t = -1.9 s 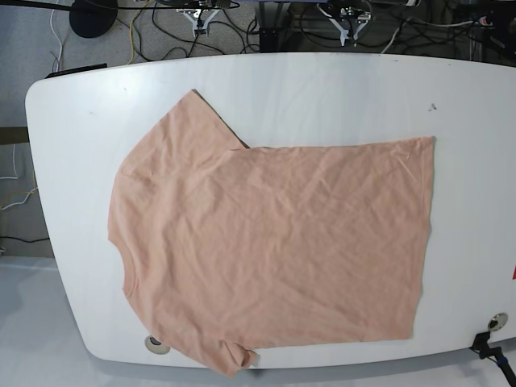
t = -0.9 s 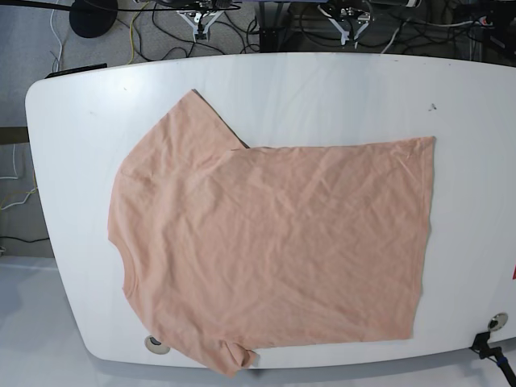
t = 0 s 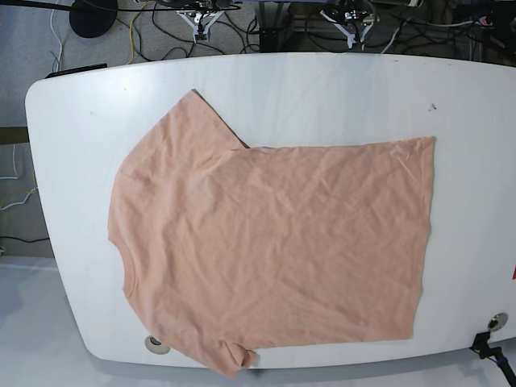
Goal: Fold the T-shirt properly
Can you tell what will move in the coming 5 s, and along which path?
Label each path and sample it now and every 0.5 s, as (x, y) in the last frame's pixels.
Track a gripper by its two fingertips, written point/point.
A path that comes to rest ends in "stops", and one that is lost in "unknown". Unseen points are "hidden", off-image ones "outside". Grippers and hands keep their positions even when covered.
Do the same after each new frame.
robot's left gripper: (345, 19)/(345, 19) (348, 19)/(347, 19) (348, 19)/(347, 19) (348, 19)/(347, 19) (348, 18)/(348, 18) (349, 19)/(348, 19) (352, 13)/(351, 13) outside (361, 7)/(361, 7) outside (412, 5)/(411, 5)
robot's right gripper: (211, 11)/(210, 11) (211, 13)/(210, 13) (211, 12)/(210, 12) (212, 15)/(211, 15) (212, 15)/(211, 15) (212, 16)/(211, 16) (203, 0)/(202, 0) outside outside outside outside

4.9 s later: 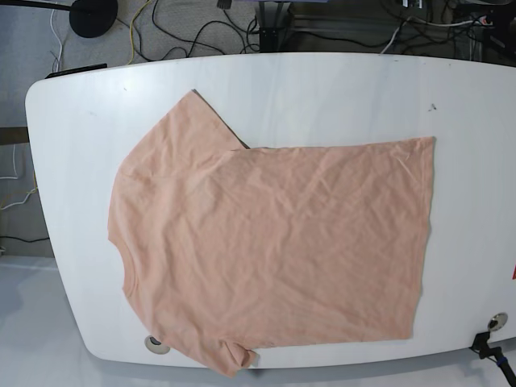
robot's left gripper: (403, 4)/(402, 4) (427, 17)/(426, 17) (428, 76)/(427, 76) (439, 124)/(419, 119) (404, 160)/(377, 152) (395, 164)/(366, 154) (397, 165)/(368, 154) (398, 165)/(369, 153) (399, 165)/(369, 154) (398, 161)/(369, 149) (398, 161)/(369, 149)
robot's right gripper: outside outside (141, 73)/(141, 73) (118, 129)/(110, 132) (108, 152)/(95, 159) (111, 153)/(99, 161) (146, 162)/(136, 174) (141, 160)/(129, 172) (129, 167)/(118, 177) (132, 173)/(120, 183) (158, 166)/(147, 178)

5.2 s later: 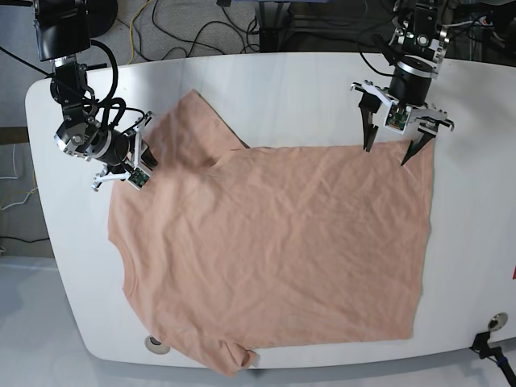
robot's left gripper: (399, 162)/(370, 150) (401, 167)/(372, 155) (402, 168)/(372, 157) (401, 168)/(372, 156) (402, 168)/(372, 157) (401, 168)/(372, 157) (405, 181)/(375, 170) (405, 181)/(375, 171) (426, 177)/(396, 171) (461, 172)/(433, 173) (461, 169)/(432, 169)
robot's right gripper: (156, 168)/(152, 173) (158, 149)/(158, 149) (167, 144)/(166, 145) (153, 157)/(152, 158) (135, 174)/(128, 178) (142, 154)/(120, 156) (153, 113)/(134, 111) (174, 99)/(155, 98) (182, 95)/(165, 94) (196, 106)/(180, 104) (202, 115)/(189, 112)

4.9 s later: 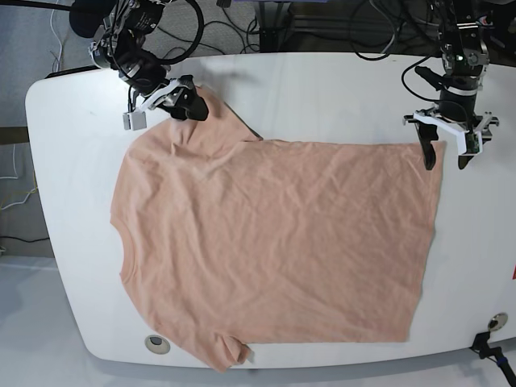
peach T-shirt: (268, 234) (268, 234) (268, 234) (268, 234) (268, 234) (268, 234) (268, 234) (268, 232) (268, 229) (270, 220) (269, 223)
robot's left gripper: (460, 169)/(432, 169) (460, 169)/(432, 170) (460, 169)/(432, 170) (459, 167)/(431, 167) (467, 163)/(444, 170) (459, 143)/(441, 151) (443, 151)/(424, 159) (441, 158)/(424, 166) (432, 153)/(432, 154) (432, 132)/(431, 132) (438, 184)/(437, 185)
robot's right gripper: (201, 115)/(187, 112) (203, 110)/(190, 107) (214, 98)/(200, 97) (207, 104)/(205, 104) (205, 103)/(204, 103) (205, 103)/(205, 103) (205, 103)/(205, 103) (205, 103)/(205, 103) (202, 99)/(201, 99) (193, 76)/(193, 76) (180, 122)/(179, 122)

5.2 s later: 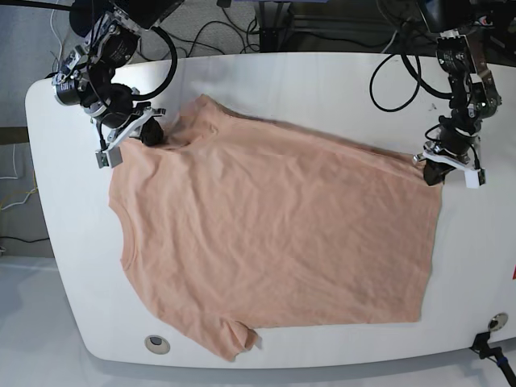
peach T-shirt: (268, 228) (269, 237) (271, 246) (272, 251) stops
robot's left gripper: (434, 186)/(433, 187) (410, 220)/(409, 220) (415, 225)/(414, 225) (437, 227)/(437, 227) (437, 227)/(437, 227) (476, 228)/(453, 238) (467, 222)/(438, 223) (462, 215)/(432, 213) (460, 208)/(430, 205) (461, 206)/(432, 205) (461, 194)/(435, 197)
robot's right gripper: (158, 141)/(157, 141) (163, 185)/(163, 185) (171, 221)/(170, 221) (166, 242)/(166, 242) (157, 245)/(156, 244) (149, 228)/(132, 219) (145, 206)/(120, 210) (137, 192)/(111, 197) (143, 185)/(119, 187) (131, 185)/(130, 185) (131, 184)/(130, 184)

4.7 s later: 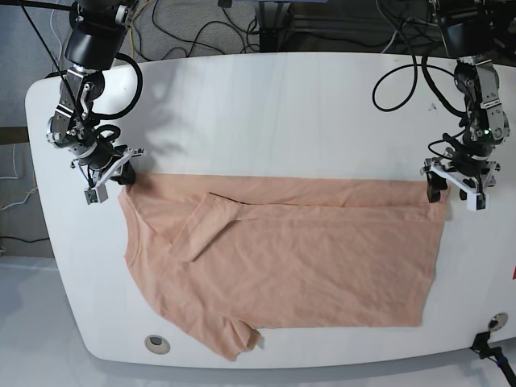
peach T-shirt: (275, 252) (275, 252) (275, 252) (276, 248) (280, 214) (281, 188) (283, 174) stops
robot's left gripper: (462, 205)/(434, 207) (460, 188)/(434, 192) (450, 195)/(433, 199) (438, 192)/(437, 192) (432, 138)/(431, 138) (425, 100)/(424, 100) (443, 91)/(442, 91) (446, 99)/(445, 99) stops
robot's right gripper: (131, 185)/(130, 185) (131, 184)/(130, 184) (132, 184)/(130, 184) (133, 178)/(132, 178) (132, 140)/(131, 140) (135, 105)/(134, 106) (124, 90)/(123, 90) (125, 80)/(123, 81) (127, 80)/(122, 81) (134, 84)/(115, 89) (134, 84)/(115, 89)

